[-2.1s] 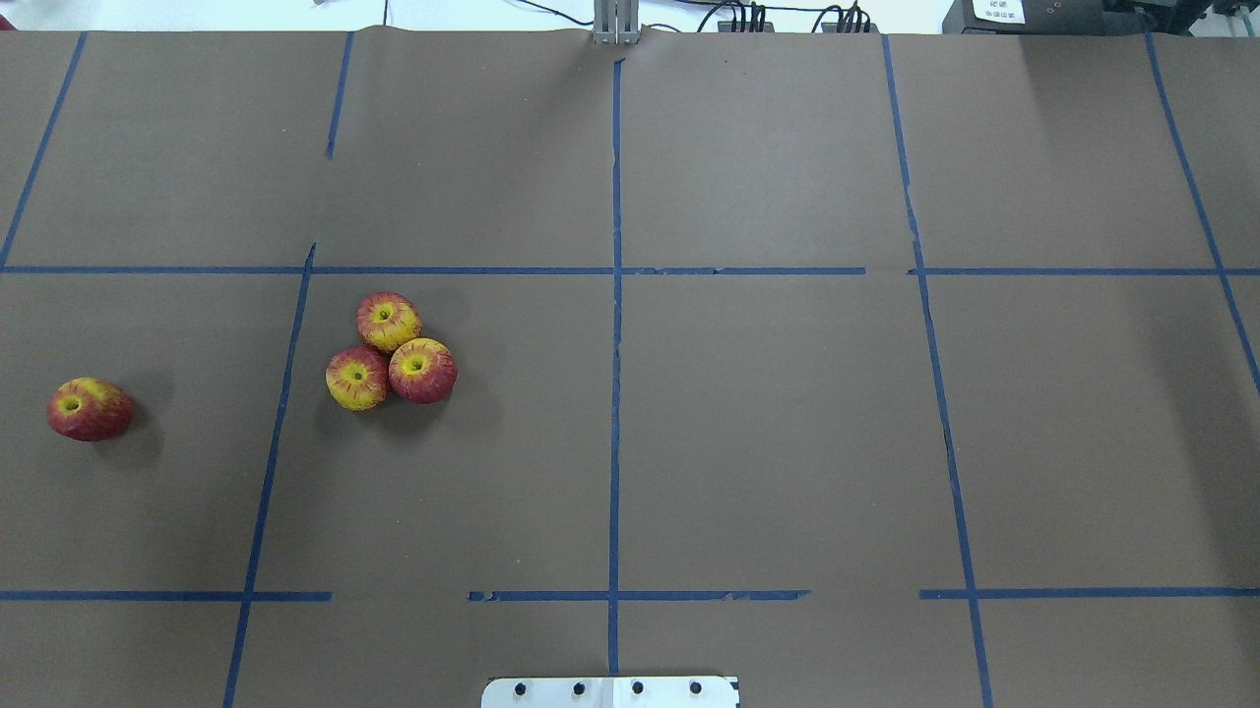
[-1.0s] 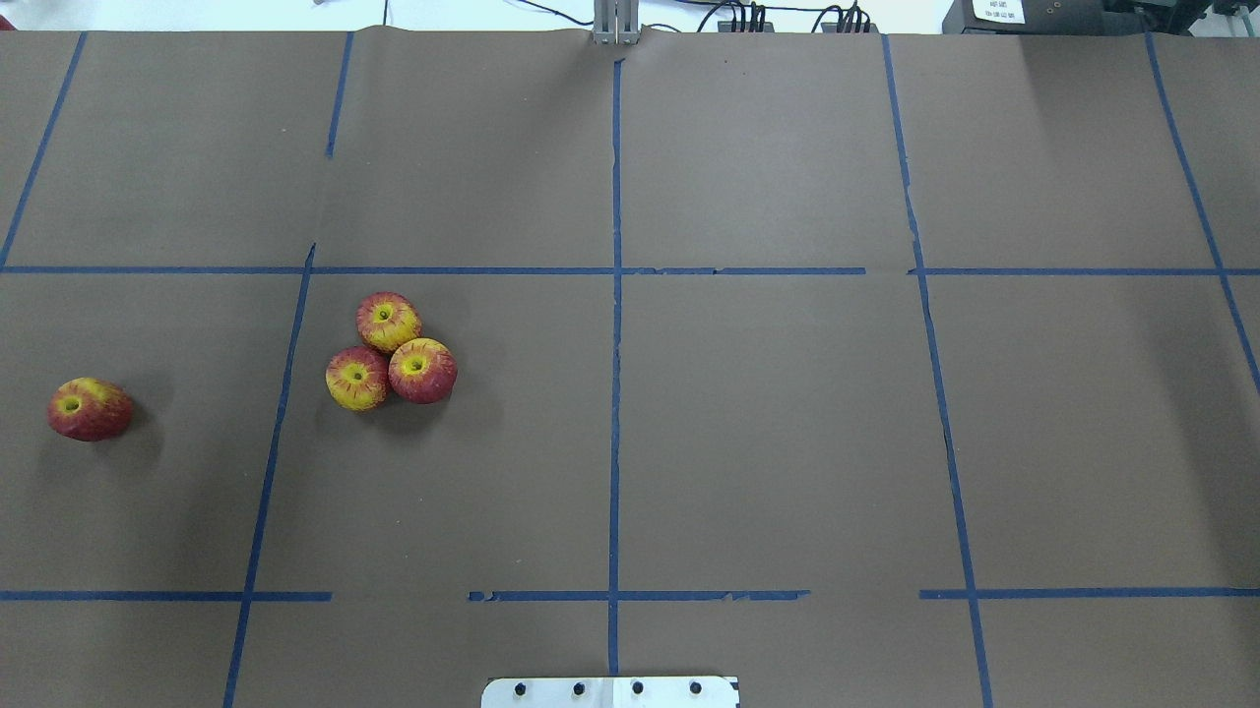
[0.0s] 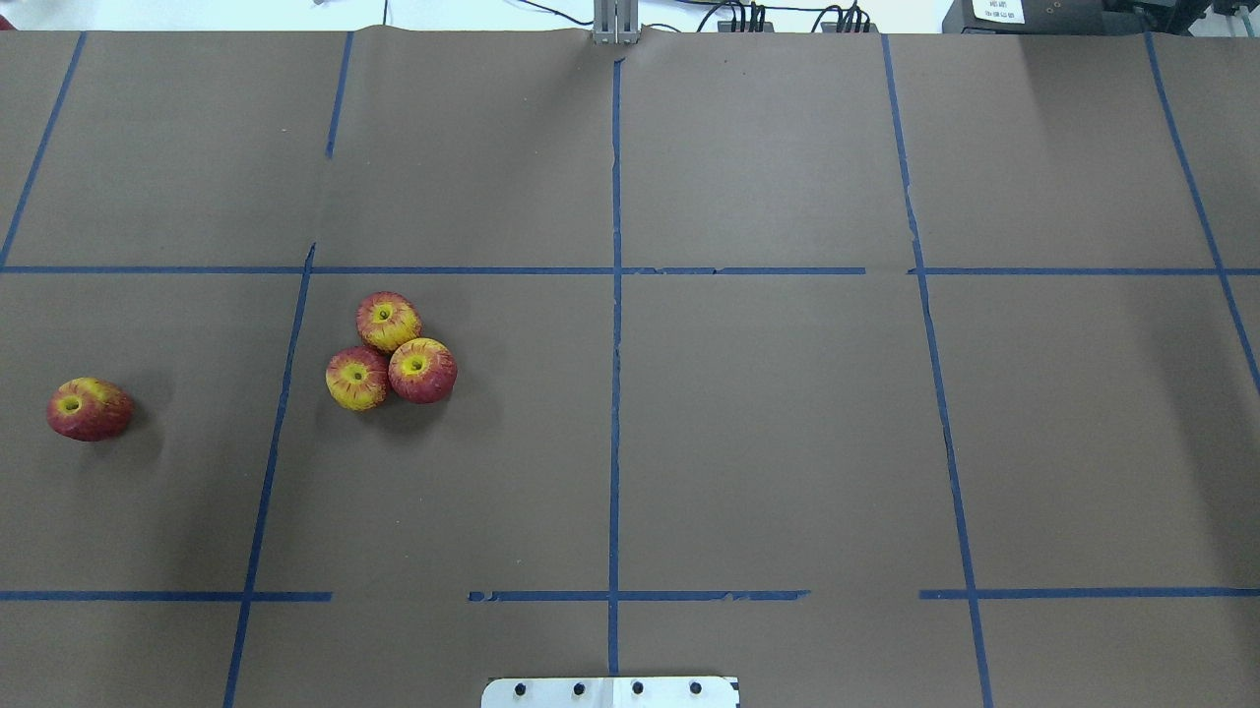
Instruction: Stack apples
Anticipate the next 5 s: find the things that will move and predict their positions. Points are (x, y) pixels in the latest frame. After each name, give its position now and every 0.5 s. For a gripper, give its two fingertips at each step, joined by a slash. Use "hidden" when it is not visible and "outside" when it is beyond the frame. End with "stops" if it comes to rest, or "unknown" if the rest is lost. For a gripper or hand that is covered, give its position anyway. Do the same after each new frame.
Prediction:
red-yellow apple: (91, 409) (91, 409) (91, 409) (91, 409) (91, 409) (83, 411) (83, 409) (169, 358) (244, 305) (292, 322) (340, 339)
robot's left gripper: outside (16, 362)/(88, 357) (25, 381)/(99, 379) (30, 388)/(104, 386) (41, 401)/(114, 400) (48, 411)/(118, 411) (66, 410)/(120, 412) (155, 360)/(213, 353) (259, 320)/(319, 303) (322, 364)/(382, 345) (328, 358)/(387, 341)

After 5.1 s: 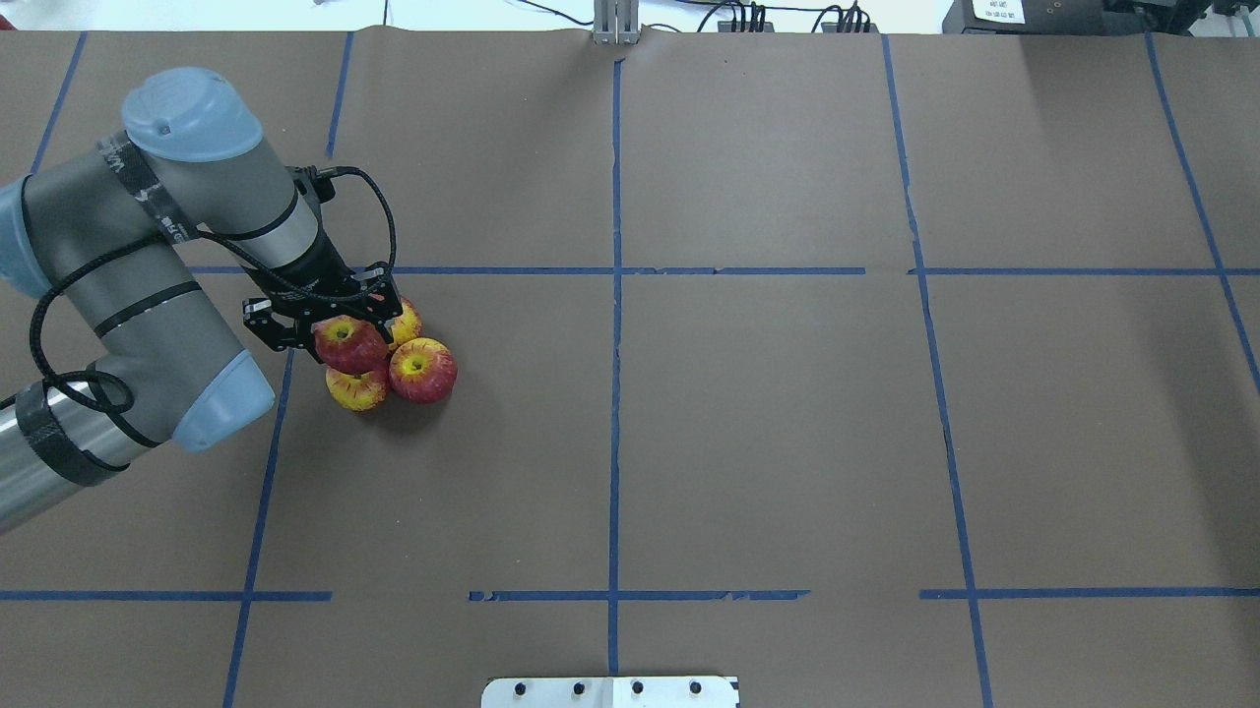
robot's left gripper: (327, 355)/(387, 338) (334, 351)/(393, 335) (341, 355)/(400, 339) (342, 357)/(402, 341) (330, 355)/(407, 335) (283, 307)/(366, 281) (118, 254)/(207, 244) outside outside outside outside

